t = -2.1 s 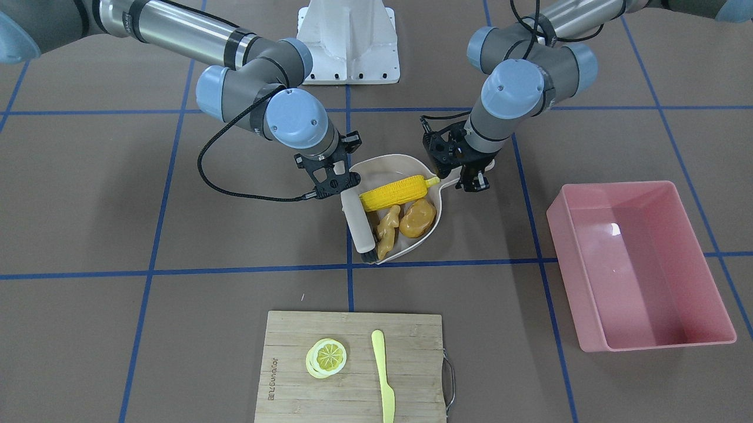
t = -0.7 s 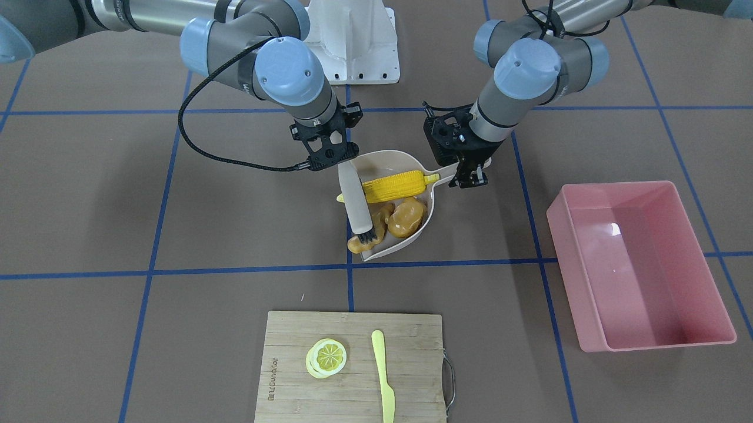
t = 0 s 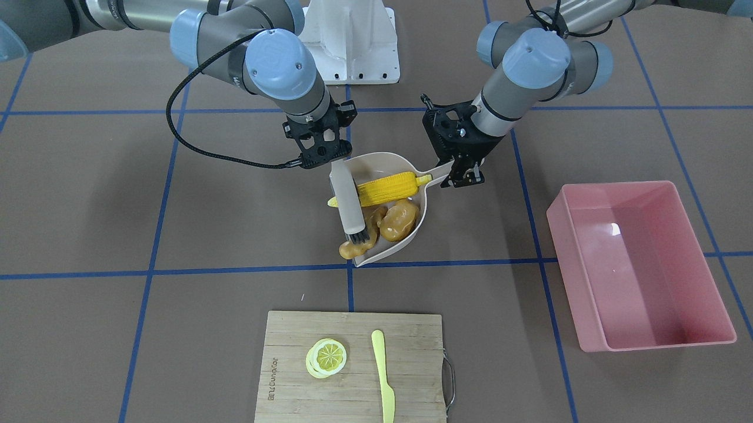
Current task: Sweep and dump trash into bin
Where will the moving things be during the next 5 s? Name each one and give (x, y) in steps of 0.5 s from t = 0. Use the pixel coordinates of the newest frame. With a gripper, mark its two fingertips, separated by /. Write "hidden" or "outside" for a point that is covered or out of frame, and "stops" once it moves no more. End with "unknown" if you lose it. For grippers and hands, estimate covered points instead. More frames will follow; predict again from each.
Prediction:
white dustpan: (392, 202) (388, 203) (383, 204) (375, 203) (436, 219) (500, 234) (596, 218) (652, 197) (688, 174) (704, 161) (696, 158)
white brush with black bristles: (346, 194) (326, 183) (302, 175) (232, 185) (120, 214) (14, 238) (3, 191) (3, 181) (6, 188) (17, 198) (36, 213)
yellow corn cob: (381, 190) (379, 191) (376, 191) (366, 186) (419, 193) (474, 200) (560, 185) (618, 171) (664, 157) (682, 151) (671, 151)
tan ginger root: (364, 234) (362, 236) (361, 238) (354, 236) (416, 245) (480, 251) (572, 231) (633, 212) (680, 195) (696, 188) (678, 192)
brown potato: (399, 220) (399, 222) (399, 223) (394, 221) (464, 232) (537, 242) (632, 219) (688, 193) (725, 166) (739, 151) (729, 148)
robot's left gripper: (447, 189)/(441, 175) (447, 190)/(441, 177) (445, 190)/(439, 176) (439, 185)/(432, 171) (468, 188)/(458, 173) (561, 198)/(546, 182) (660, 180)/(640, 166) (710, 128)/(688, 118) (749, 106)/(726, 99) outside/(736, 92) (735, 88)/(716, 84)
robot's right gripper: (341, 132)/(329, 136) (334, 123)/(322, 126) (308, 110)/(295, 113) (235, 123)/(221, 126) (112, 156)/(96, 159) (43, 185)/(27, 185) (19, 165)/(5, 165) (13, 151)/outside (21, 142)/(7, 141) (45, 148)/(32, 148) (63, 163)/(51, 163)

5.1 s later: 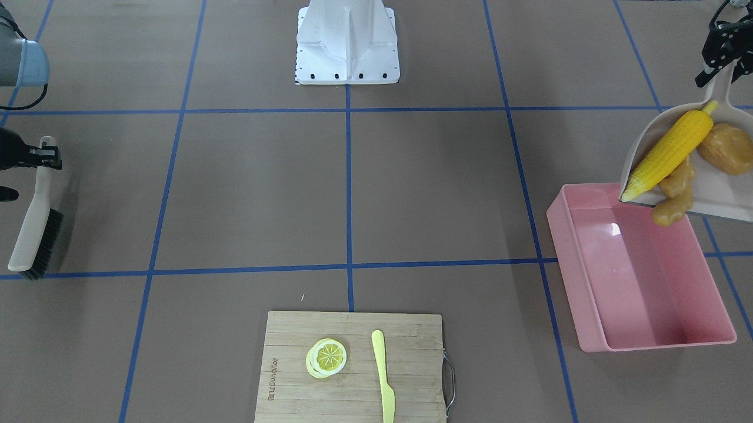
white dustpan: (695, 157) (681, 148) (667, 138) (670, 134) (673, 129) (647, 126) (561, 127) (485, 127) (424, 127) (394, 128) (395, 129)
white brush with black bristles: (39, 215) (44, 216) (48, 216) (51, 215) stops
yellow corn cob: (669, 152) (666, 195) (662, 236) (650, 255) (639, 274) (632, 287) stops
tan ginger root: (675, 193) (651, 222) (628, 249) (624, 242) (620, 236) stops
brown potato: (727, 148) (693, 205) (663, 259) (664, 268) (665, 276) stops
robot's left gripper: (731, 87)/(713, 83) (710, 78)/(694, 75) (695, 66)/(680, 65) (694, 63)/(679, 62) (699, 51)/(683, 48) (701, 54)/(681, 48) (631, 77)/(614, 66) (543, 99)/(534, 85) (468, 112)/(464, 99) (441, 123)/(438, 110) (449, 123)/(446, 111)
robot's right gripper: (65, 165)/(52, 165) (70, 168)/(58, 168) (77, 168)/(60, 169) (83, 169)/(54, 170) (82, 172)/(36, 175) (11, 196)/outside outside outside outside outside outside

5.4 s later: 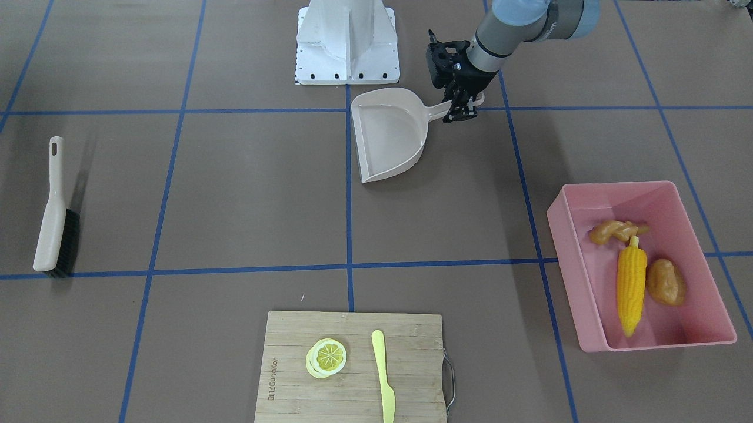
robot's left gripper: (451, 124)/(448, 112) (451, 128)/(446, 107) (461, 129)/(452, 95) (511, 141)/(492, 105) (630, 157)/(588, 122) (750, 151)/(695, 128) outside outside outside stops

